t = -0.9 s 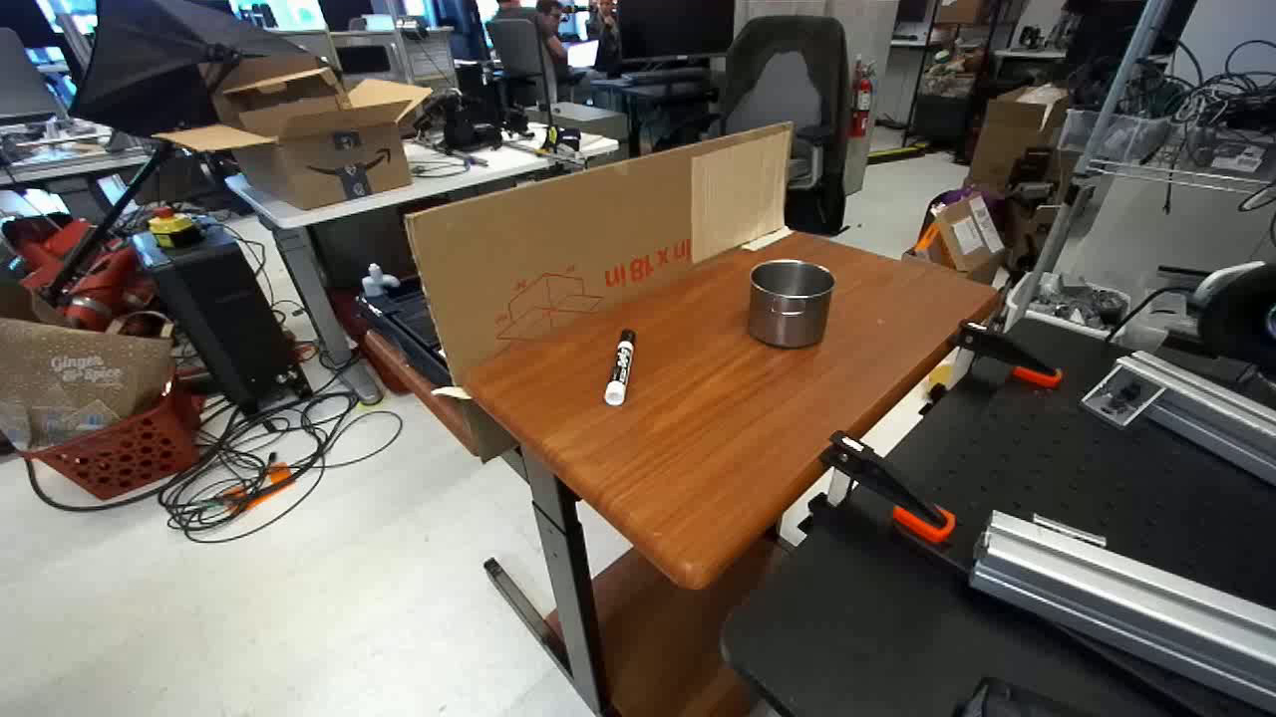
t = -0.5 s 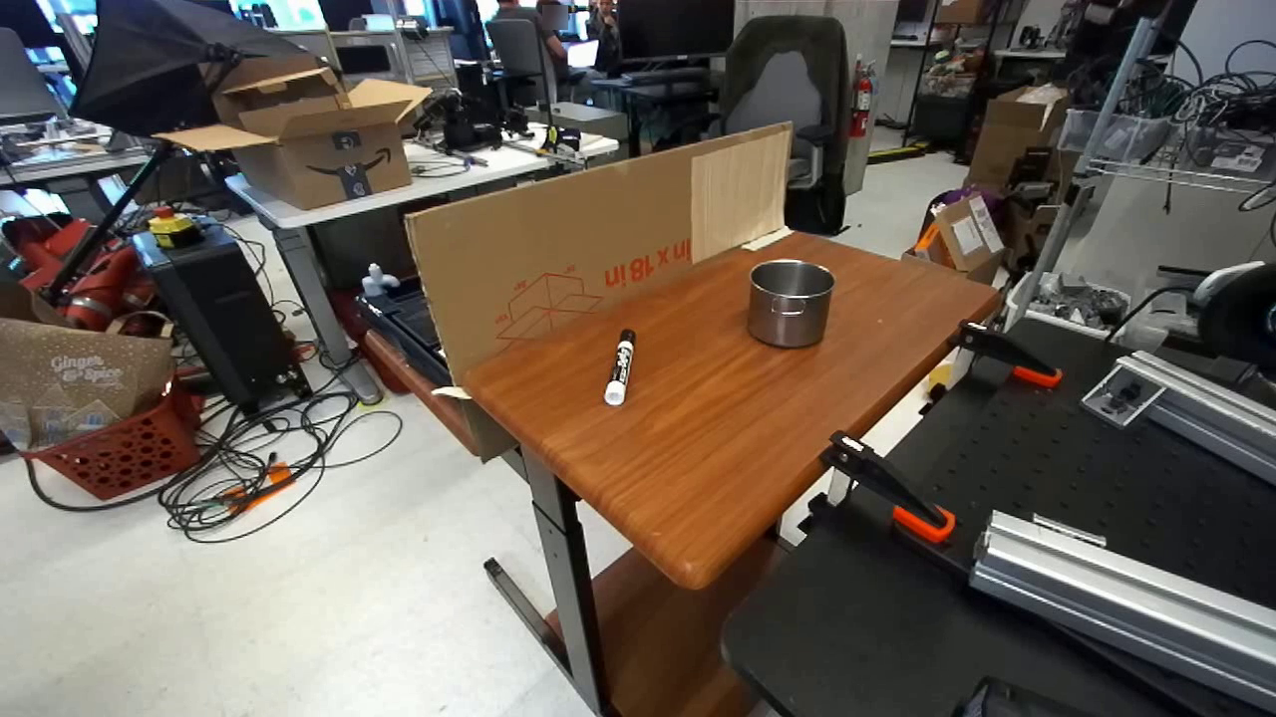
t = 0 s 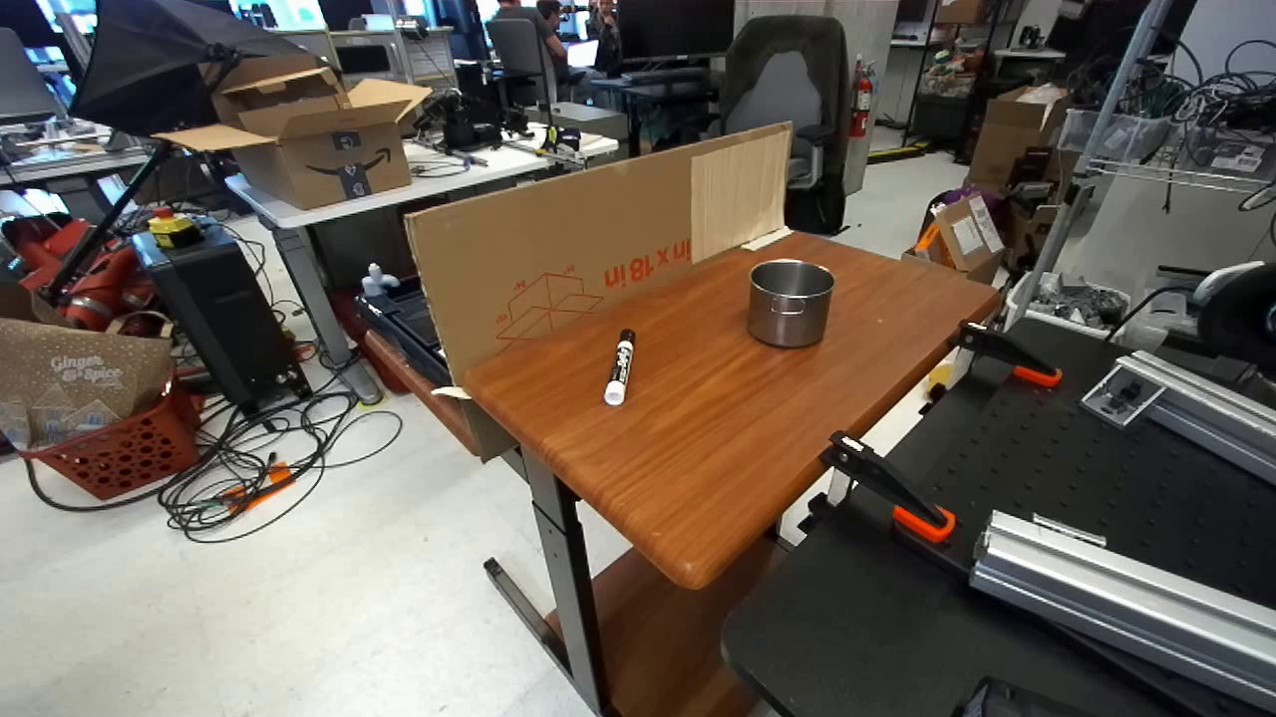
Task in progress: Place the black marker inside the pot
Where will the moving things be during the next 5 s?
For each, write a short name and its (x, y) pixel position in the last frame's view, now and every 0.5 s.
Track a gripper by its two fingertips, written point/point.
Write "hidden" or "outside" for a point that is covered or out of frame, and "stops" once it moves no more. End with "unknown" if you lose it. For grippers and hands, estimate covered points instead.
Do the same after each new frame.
black and white marker: (620, 366) (620, 366) (620, 366) (620, 366) (620, 366) (620, 366) (613, 361) (606, 355) (606, 334) (627, 271) (670, 233)
gripper: (1127, 9)/(1065, 45) (1024, 91)/(945, 121) (903, 187)/(818, 197) (791, 249)/(708, 244) (707, 285)/(627, 276) (655, 336)/(576, 327) (644, 356)/(588, 351) (619, 353)/(601, 352) (608, 321)/(592, 320) (626, 250)/(610, 251) (666, 184)/(651, 188)

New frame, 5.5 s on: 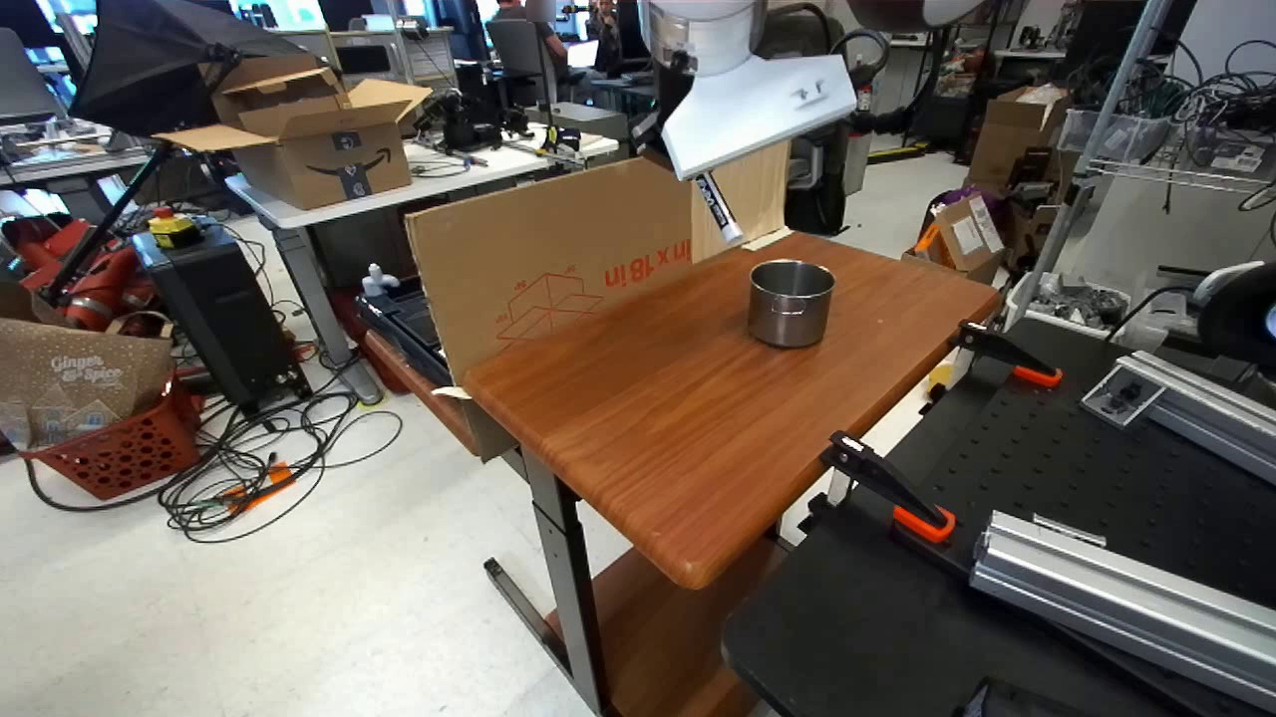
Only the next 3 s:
black and white marker: (712, 199) (748, 211) (785, 222) (802, 235) (807, 247) (796, 273) (787, 284)
gripper: (702, 162)/(686, 169) (751, 177)/(735, 184) (783, 183)/(767, 190) (792, 198)/(776, 204) (799, 208)/(783, 214) (785, 233)/(770, 239) (780, 242)/(745, 257)

